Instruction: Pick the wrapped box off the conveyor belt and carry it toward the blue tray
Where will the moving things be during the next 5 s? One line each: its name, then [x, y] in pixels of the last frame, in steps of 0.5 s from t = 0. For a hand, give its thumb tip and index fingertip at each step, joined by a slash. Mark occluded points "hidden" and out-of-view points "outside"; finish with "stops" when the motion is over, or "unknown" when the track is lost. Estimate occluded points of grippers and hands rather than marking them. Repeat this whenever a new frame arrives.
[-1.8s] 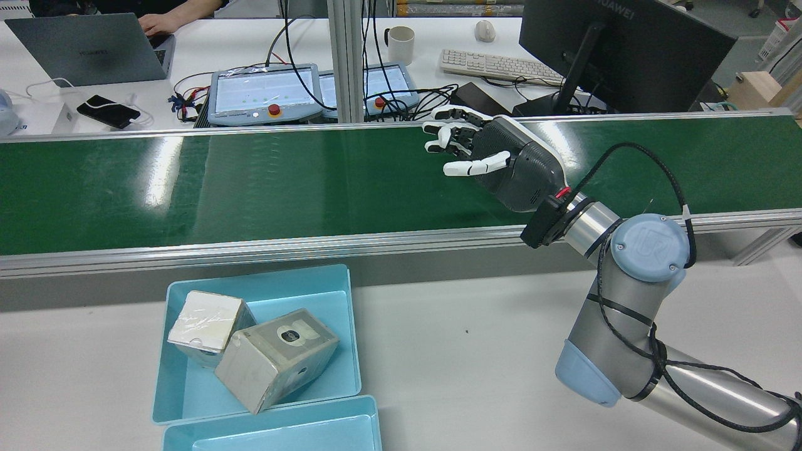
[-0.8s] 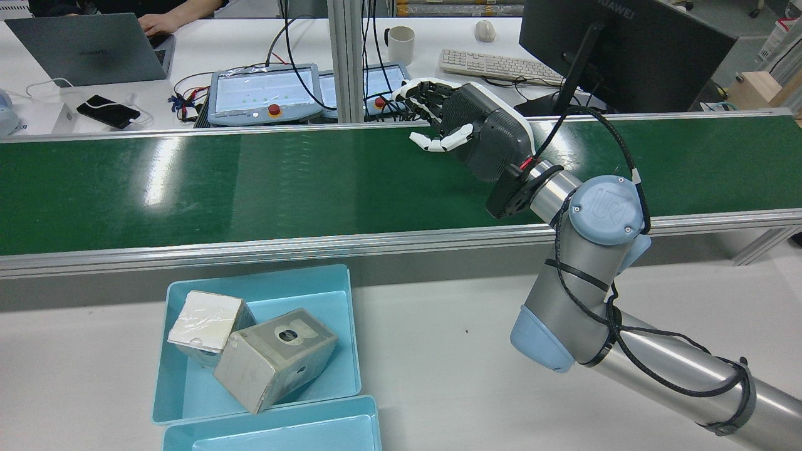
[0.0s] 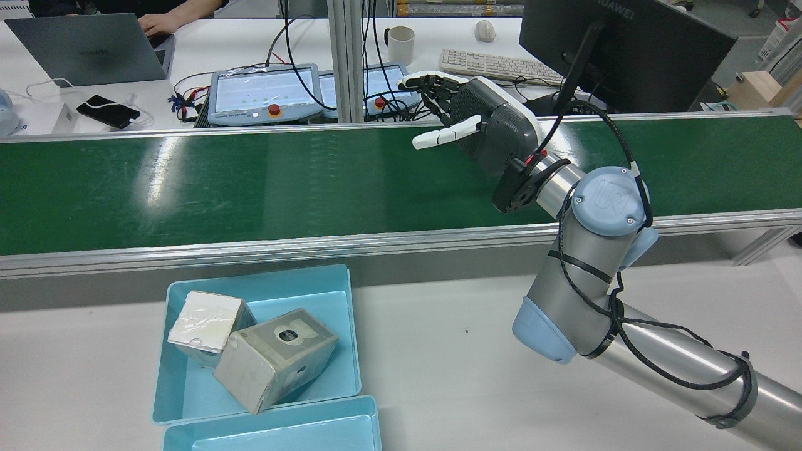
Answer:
tall plastic-wrapped box: hidden hidden hidden hidden [0, 182] [4, 178] [12, 170] [22, 167] [32, 165] [48, 163] [64, 161]
five-fingered robot hand: [414, 143]/[400, 86] [421, 139]/[403, 84] [420, 127]/[412, 80] [421, 136]/[412, 86] [422, 143]/[411, 90] [421, 140]/[410, 88] [424, 135]/[407, 79] [444, 126]/[409, 78] [459, 120]/[411, 79] [457, 124]/[417, 85] [454, 129]/[423, 92]
human hand: [135, 23]/[129, 33] [135, 23]/[129, 33] [135, 23]/[129, 33] [135, 23]/[129, 33] [135, 23]/[129, 33] [135, 23]/[129, 33] [136, 24]/[131, 34] [140, 31]/[140, 45] [143, 36]/[148, 53] [142, 35]/[146, 50] [142, 33]/[145, 47]

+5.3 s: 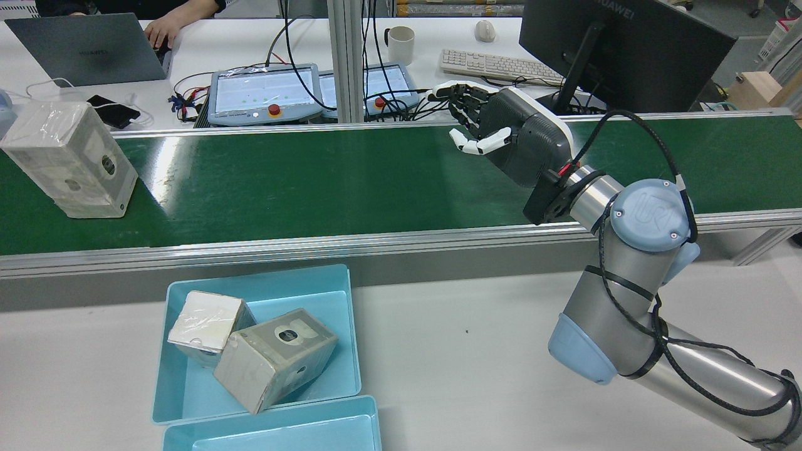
tall plastic-wrapped box: [74, 159] [94, 158] [114, 157] [134, 156] [154, 155] [174, 154] [195, 153] [214, 152] [234, 151] [253, 150] [272, 150]
five-fingered robot hand: [452, 132]/[427, 96] [467, 139]/[431, 92] [467, 142]/[428, 86] [450, 143]/[421, 85] [434, 144]/[411, 87] [424, 145]/[400, 88] [415, 145]/[390, 89] [415, 150]/[392, 94] [416, 155]/[394, 99] [417, 160]/[396, 104] [420, 166]/[394, 106]
human hand: [142, 33]/[144, 45] [142, 33]/[144, 46] [142, 33]/[145, 47] [140, 30]/[142, 44] [137, 27]/[137, 39] [136, 25]/[134, 36] stops

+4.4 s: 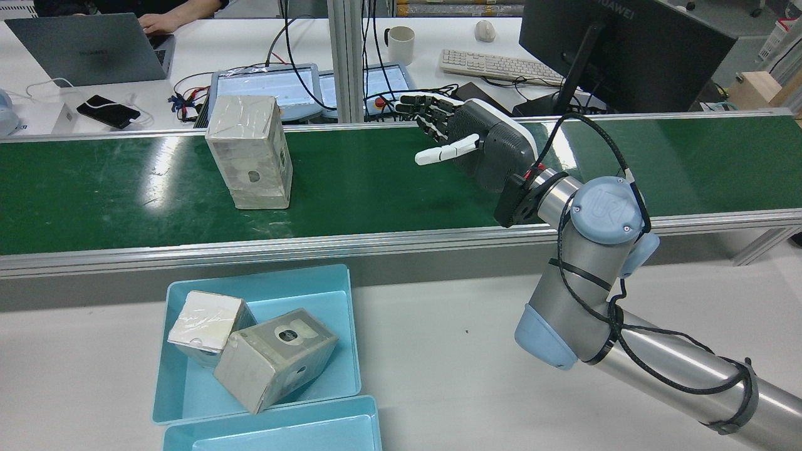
tall plastic-wrapped box: [251, 150] [269, 150] [289, 149] [308, 148] [327, 148] [344, 147] [364, 147] [379, 147] [378, 149] [367, 155] [320, 221]
five-fingered robot hand: [416, 159]/[396, 104] [419, 165]/[394, 106] [413, 165]/[393, 105] [410, 162]/[392, 102] [400, 158]/[381, 96] [394, 161]/[375, 98] [388, 165]/[371, 103] [378, 165]/[362, 105] [372, 168]/[354, 108] [367, 171]/[342, 108] [324, 228]/[297, 159]
human hand: [135, 23]/[130, 33] [135, 23]/[130, 33] [141, 32]/[145, 49] stops

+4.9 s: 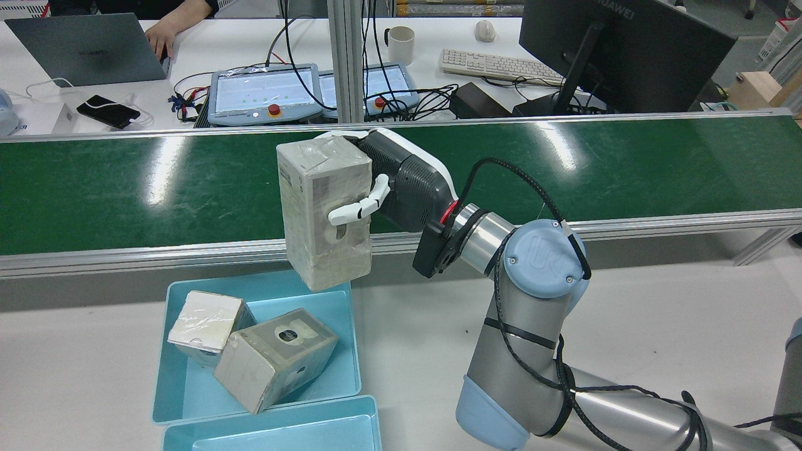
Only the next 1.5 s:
tall plastic-wrapped box: [325, 212] [297, 274] [291, 306] [312, 322]
five-fingered robot hand: [330, 218]/[301, 150] [301, 285]/[275, 207] [297, 320]/[249, 225] [277, 299]/[244, 193]

